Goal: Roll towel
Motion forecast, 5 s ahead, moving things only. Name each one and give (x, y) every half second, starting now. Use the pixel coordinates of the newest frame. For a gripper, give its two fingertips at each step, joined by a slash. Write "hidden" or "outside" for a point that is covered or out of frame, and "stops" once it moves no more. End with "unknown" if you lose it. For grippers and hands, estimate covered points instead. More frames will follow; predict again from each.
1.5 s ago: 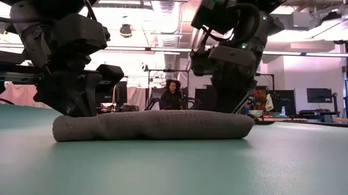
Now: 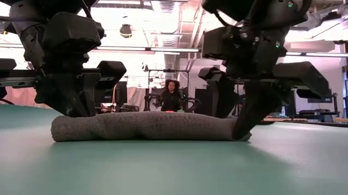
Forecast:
grey towel: (151, 127) (155, 126) (159, 125) (163, 124) (171, 125) (171, 125) (175, 126) (179, 127) (180, 125) (170, 115) (158, 117)
left gripper: (88, 125)/(94, 123) (100, 120)/(106, 118) (113, 114)/(118, 113) (126, 109)/(130, 108) (109, 118)/(115, 116) (103, 65)/(107, 62) (107, 87)/(113, 84) (110, 110)/(118, 106) (111, 128)/(124, 124) (100, 131)/(128, 125) (88, 132)/(122, 125)
right gripper: (235, 140)/(219, 124) (238, 138)/(225, 125) (241, 136)/(231, 125) (243, 134)/(238, 126) (263, 134)/(254, 126) (263, 134)/(254, 126) (269, 132)/(259, 124) (275, 130)/(264, 123) (275, 121)/(264, 115) (254, 89)/(246, 90) (231, 98)/(230, 99)

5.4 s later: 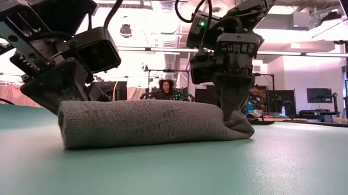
grey towel: (152, 123) (153, 119) (152, 118) (152, 117) (153, 117) (156, 120) (158, 121) (159, 120) (159, 120) (159, 122) (157, 123)
left gripper: (84, 132)/(122, 125) (97, 82)/(106, 76) (124, 59)/(129, 54) (125, 79)/(130, 75) (119, 109)/(125, 105) (122, 119)/(128, 116) (125, 125)/(129, 122) stops
right gripper: (226, 122)/(228, 119) (223, 122)/(226, 119) (219, 121)/(222, 119) (216, 121)/(219, 119) (213, 121)/(217, 119) (213, 122)/(217, 119) (217, 111)/(217, 109) (224, 83)/(214, 86) (233, 92)/(215, 90) (233, 120)/(215, 114) (226, 136)/(211, 123)

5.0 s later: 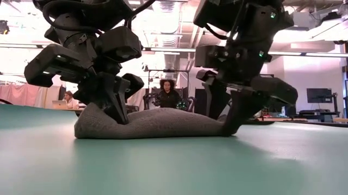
grey towel: (157, 123) (158, 124) (182, 121) (183, 118) (185, 114) (181, 116) (172, 118) (158, 117) (143, 112) (133, 106) (130, 113)
left gripper: (123, 125)/(128, 122) (122, 125)/(127, 122) (144, 94)/(148, 92) (136, 107)/(151, 103) (128, 120)/(153, 115) (121, 127)/(154, 120) (117, 127)/(152, 120) (115, 127)/(151, 120) (113, 110)/(142, 102) (110, 70)/(125, 61) (111, 57)/(118, 50)
right gripper: (226, 136)/(211, 123) (222, 130)/(219, 122) (248, 129)/(241, 122) (249, 113)/(241, 110) (250, 97)/(241, 98) (245, 101)/(236, 102) (234, 109)/(229, 108) (216, 113)/(216, 111) (198, 116)/(203, 114) (190, 119)/(198, 117) (188, 118)/(196, 117)

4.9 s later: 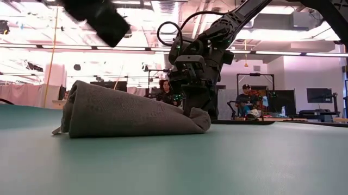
grey towel: (130, 113) (130, 114) (132, 118) (135, 121) (137, 121) (138, 120) (135, 122) (132, 123) (145, 119) (161, 116) (172, 115)
left gripper: (113, 47)/(120, 40) (107, 98)/(112, 93) (109, 112)/(114, 109) (105, 120)/(110, 118) (102, 121)/(107, 119) (100, 121)/(105, 119) (101, 121)/(105, 119) (99, 123)/(107, 120) (86, 127)/(109, 122) (89, 112)/(114, 106) (108, 83)/(121, 78)
right gripper: (188, 118)/(196, 117) (188, 118)/(196, 117) (187, 118)/(196, 117) (189, 114)/(196, 112) (199, 90)/(201, 88) (203, 81)/(192, 77) (200, 114)/(183, 106) (195, 131)/(187, 122) (208, 120)/(203, 115) (223, 112)/(216, 110) (228, 110)/(221, 109)

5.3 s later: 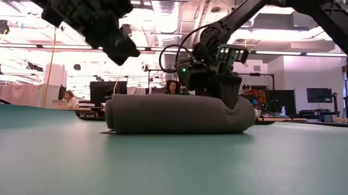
grey towel: (179, 114) (185, 115) (191, 116) (197, 117) (198, 117) (194, 114) (180, 113) (171, 112) (163, 111) (158, 107) (142, 106)
left gripper: (119, 66)/(125, 61) (130, 90)/(139, 86) (142, 114)/(154, 111) (153, 119)/(166, 116) (155, 121)/(168, 117) (142, 125)/(155, 119) (126, 129)/(148, 120) (124, 128)/(148, 120) (124, 128)/(148, 120) (128, 123)/(150, 116) (118, 91)/(133, 85)
right gripper: (232, 109)/(224, 109) (238, 106)/(228, 107) (245, 103)/(232, 106) (253, 105)/(239, 107) (255, 104)/(240, 107) (245, 97)/(233, 101) (228, 99)/(220, 102) (220, 103)/(213, 104) (206, 109)/(201, 109) (194, 113)/(190, 111) (186, 114)/(183, 112)

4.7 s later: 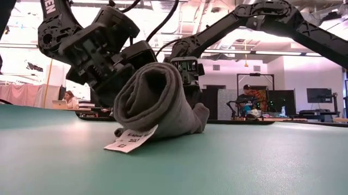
grey towel: (157, 105) (132, 106) (125, 108) (124, 116) (124, 118) (121, 117) (119, 116) (119, 117) (119, 118) (119, 116) (119, 115)
left gripper: (130, 119)/(151, 113) (110, 72)/(121, 66) (130, 78)/(135, 75) (120, 108)/(125, 106) (112, 116)/(118, 114) (109, 116)/(114, 114) (107, 116)/(113, 114) (106, 117)/(112, 114) (103, 116)/(109, 113) (105, 99)/(111, 96) (123, 55)/(128, 51)
right gripper: (190, 114)/(186, 112) (184, 114)/(181, 112) (182, 114)/(179, 112) (180, 115)/(177, 113) (179, 111)/(176, 110) (165, 87)/(176, 91) (155, 79)/(176, 86) (160, 103)/(175, 105) (168, 115)/(176, 115) stops

